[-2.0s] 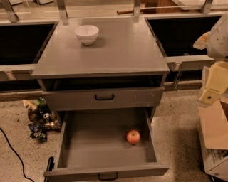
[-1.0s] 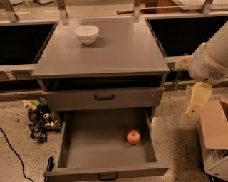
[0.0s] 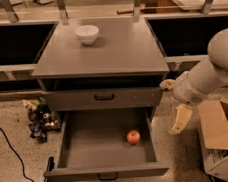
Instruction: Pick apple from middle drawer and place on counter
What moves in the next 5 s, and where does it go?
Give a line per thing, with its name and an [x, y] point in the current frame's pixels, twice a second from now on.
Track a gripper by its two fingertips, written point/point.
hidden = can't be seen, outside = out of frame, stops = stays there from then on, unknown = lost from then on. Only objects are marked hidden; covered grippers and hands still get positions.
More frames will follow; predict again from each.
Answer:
robot gripper with yellow fingers: [172, 133]/[160, 85] [167, 137]/[154, 92] [157, 144]/[145, 102] [149, 147]/[141, 108] [149, 148]/[141, 109] [148, 150]/[142, 112] [146, 151]/[142, 115] [143, 153]/[142, 119] [139, 152]/[139, 120] [136, 152]/[137, 120] [134, 152]/[135, 121]

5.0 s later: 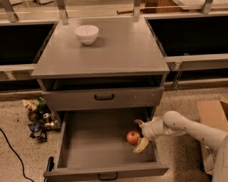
red apple: [133, 137] [133, 137] [133, 137] [133, 139] [134, 139] [137, 137] [141, 133] [143, 131] [144, 130] [146, 128] [147, 124]
robot gripper with yellow fingers: [134, 152]/[135, 121] [133, 152]/[133, 123] [131, 150]/[131, 126] [128, 147]/[128, 133] [129, 146]/[129, 132] [132, 144]/[131, 130] [136, 140]/[135, 125] [138, 139]/[137, 124] [139, 138]/[138, 122] [141, 136]/[139, 120] [142, 133]/[140, 116]

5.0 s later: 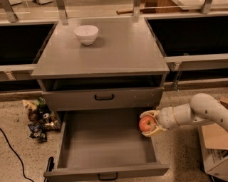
red apple: [147, 124] [152, 116] [159, 102] [162, 95] [157, 83] [151, 68] [146, 60] [143, 54] [139, 41] [135, 39] [131, 36]
robot gripper with yellow fingers: [142, 133]/[140, 116] [146, 126]/[144, 108] [152, 112]/[150, 93] [155, 107]/[152, 86] [150, 95]/[147, 74] [144, 80]/[141, 59] [139, 71]/[138, 52] [136, 65]/[135, 45] [131, 51]/[132, 33] [126, 47]/[129, 31] [121, 42]/[126, 28]

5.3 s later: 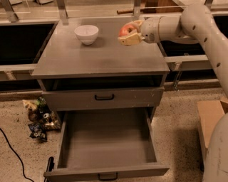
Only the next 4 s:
red apple: [129, 34] [123, 37] [120, 39] [120, 44] [119, 47] stops
robot gripper with yellow fingers: [118, 39]/[124, 27] [113, 39]/[119, 29] [110, 42]/[115, 33] [110, 46]/[115, 38] [110, 48]/[114, 41] [109, 48]/[114, 41] [109, 49]/[114, 40] [109, 49]/[116, 37] [113, 43]/[120, 34]

